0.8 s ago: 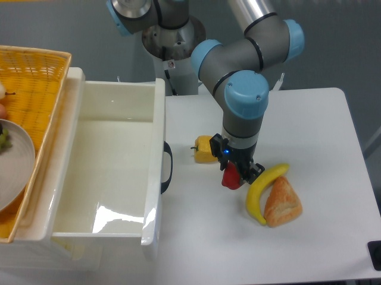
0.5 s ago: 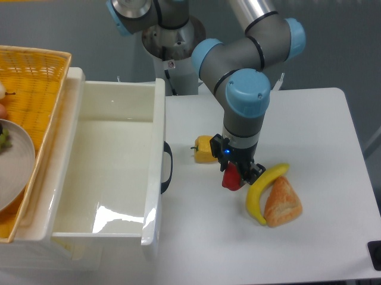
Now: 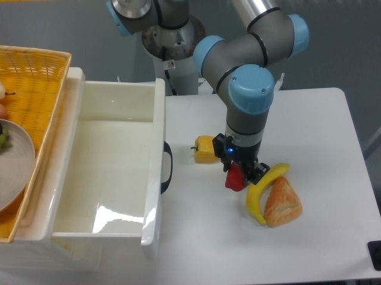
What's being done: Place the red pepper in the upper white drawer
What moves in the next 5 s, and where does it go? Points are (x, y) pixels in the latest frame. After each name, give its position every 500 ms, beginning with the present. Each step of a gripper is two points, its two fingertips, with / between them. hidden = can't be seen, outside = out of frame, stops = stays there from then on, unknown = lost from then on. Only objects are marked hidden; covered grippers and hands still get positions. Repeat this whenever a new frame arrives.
red bell pepper: (236, 178) (230, 178) (223, 179) (213, 177) (204, 166) (180, 153) (156, 141) (139, 136) (125, 135) (118, 139) (113, 143)
gripper: (245, 181)/(229, 170) (242, 182)/(226, 171) (230, 184)/(212, 174) (222, 181)/(200, 174) (213, 169)/(190, 163) (196, 153)/(171, 147) (164, 145)/(139, 137) (148, 140)/(126, 132) (131, 140)/(108, 130) (127, 146)/(105, 136) (120, 150)/(98, 140)

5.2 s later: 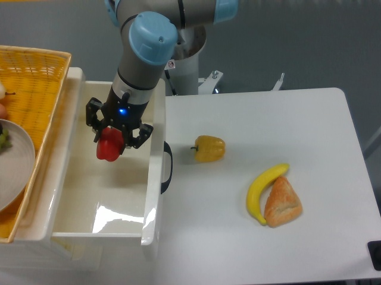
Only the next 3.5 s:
red bell pepper: (111, 144) (104, 144) (114, 157) (125, 170) (135, 183) stops
gripper: (120, 150)/(97, 140) (112, 150)/(90, 139) (109, 152)/(87, 140) (108, 154)/(84, 141) (110, 156)/(82, 141) (120, 153)/(91, 139) (147, 149)/(117, 136) (187, 152)/(148, 137)

